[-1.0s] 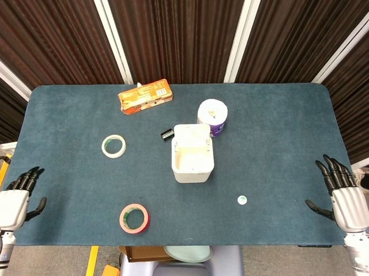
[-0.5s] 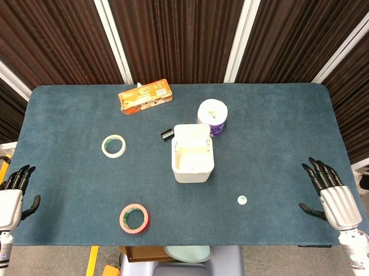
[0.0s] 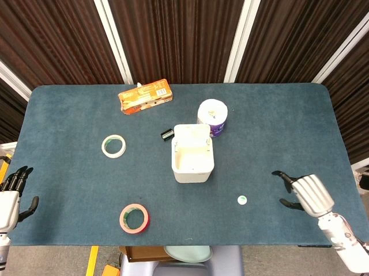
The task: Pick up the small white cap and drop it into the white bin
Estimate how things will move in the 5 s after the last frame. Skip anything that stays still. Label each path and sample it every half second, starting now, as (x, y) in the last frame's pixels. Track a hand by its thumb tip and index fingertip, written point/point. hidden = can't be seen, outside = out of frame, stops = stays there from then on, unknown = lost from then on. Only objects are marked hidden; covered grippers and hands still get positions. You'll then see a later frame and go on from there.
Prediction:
small white cap: (242, 200) (242, 200) (242, 200) (242, 200) (243, 200) (244, 198) (237, 186) (218, 162) (194, 148) hidden hidden
right robot hand: (280, 200)/(272, 173) (255, 206)/(243, 187) (247, 207)/(236, 191) (246, 207)/(238, 195) (244, 206)/(237, 195) (245, 204)/(240, 193) (237, 192)/(233, 180) (219, 168)/(215, 156) (197, 155)/(191, 139) (219, 161)/(208, 130) (277, 173)/(281, 139)

